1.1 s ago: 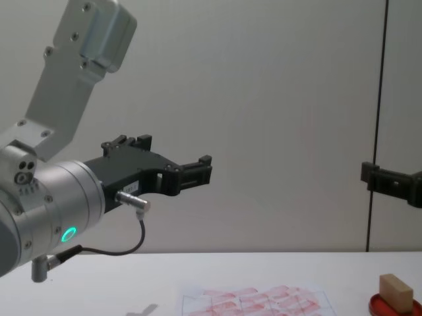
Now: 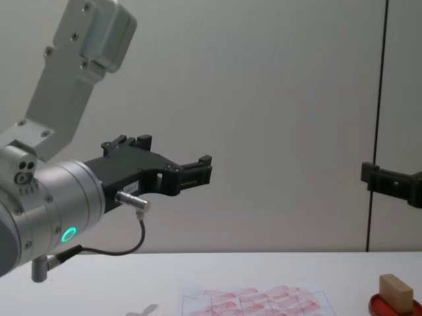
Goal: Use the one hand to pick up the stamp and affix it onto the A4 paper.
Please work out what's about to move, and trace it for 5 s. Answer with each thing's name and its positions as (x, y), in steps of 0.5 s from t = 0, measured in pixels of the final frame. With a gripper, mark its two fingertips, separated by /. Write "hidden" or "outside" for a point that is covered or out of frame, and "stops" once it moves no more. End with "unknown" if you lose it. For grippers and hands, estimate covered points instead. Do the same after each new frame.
wooden stamp: (396, 294) (396, 294) (396, 294) (396, 294) (396, 294) (396, 294) (395, 294) (394, 296) (387, 282) (364, 256) (331, 273)
red ink pad: (396, 308) (396, 308) (396, 308) (396, 308) (396, 308) (396, 308) (396, 308) (394, 307) (391, 307) (388, 305) (388, 305)
right gripper: (365, 172)/(421, 166) (370, 185)/(421, 180) (380, 219)/(421, 213) (381, 253)/(421, 246) (382, 269)/(421, 262) (383, 284)/(421, 278) (391, 293)/(414, 288) (390, 296)/(409, 292) (384, 282)/(402, 278) (363, 256)/(380, 252) (329, 272)/(347, 268)

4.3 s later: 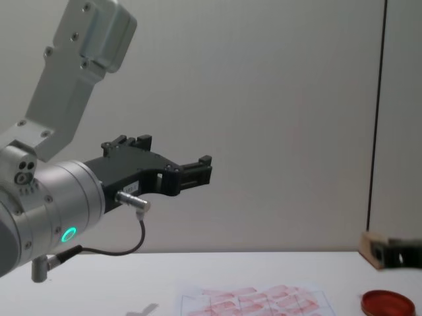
wooden stamp: (375, 251) (342, 268) (308, 285) (284, 309) hidden hidden (274, 315) (287, 259) (336, 216) (393, 248) (402, 275)
right gripper: (375, 250)/(392, 247) (340, 267)/(358, 263) (306, 284)/(324, 279) (280, 309)/(300, 306) (277, 315)/(296, 315) (280, 315)/(299, 315) (275, 315)/(295, 315) (286, 260)/(302, 257) (334, 216)/(347, 212) (391, 248)/(404, 243) (397, 272)/(415, 268)

